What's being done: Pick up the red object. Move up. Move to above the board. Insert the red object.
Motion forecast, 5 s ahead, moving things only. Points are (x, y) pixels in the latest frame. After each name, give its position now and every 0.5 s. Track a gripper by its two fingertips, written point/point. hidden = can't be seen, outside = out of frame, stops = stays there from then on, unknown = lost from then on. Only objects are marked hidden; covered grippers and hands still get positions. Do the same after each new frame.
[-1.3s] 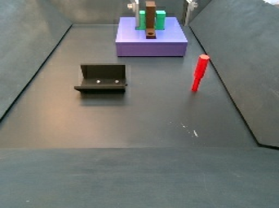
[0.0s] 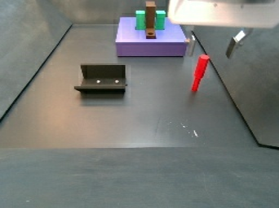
red peg: (200, 72) (200, 72) (200, 72) (204, 72) (208, 73) (209, 73) (208, 69) hidden hidden hidden hidden
gripper: (190, 54)/(226, 56) (190, 62)/(224, 65) (190, 68)/(223, 70) (200, 70)/(215, 71) (201, 70)/(216, 70) (200, 69)/(215, 70) (198, 69)/(213, 70) (204, 42)/(221, 43) outside outside outside

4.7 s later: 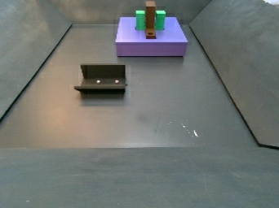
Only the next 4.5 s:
red peg: hidden hidden hidden (148, 3) (148, 9) (150, 13) (151, 17) (151, 20) (152, 23) (152, 24)
gripper: outside outside outside outside (141, 2)/(154, 2) (143, 10)/(155, 10) (143, 12)/(155, 12) (144, 15)/(156, 15) (145, 19)/(156, 19) (145, 23)/(156, 23)

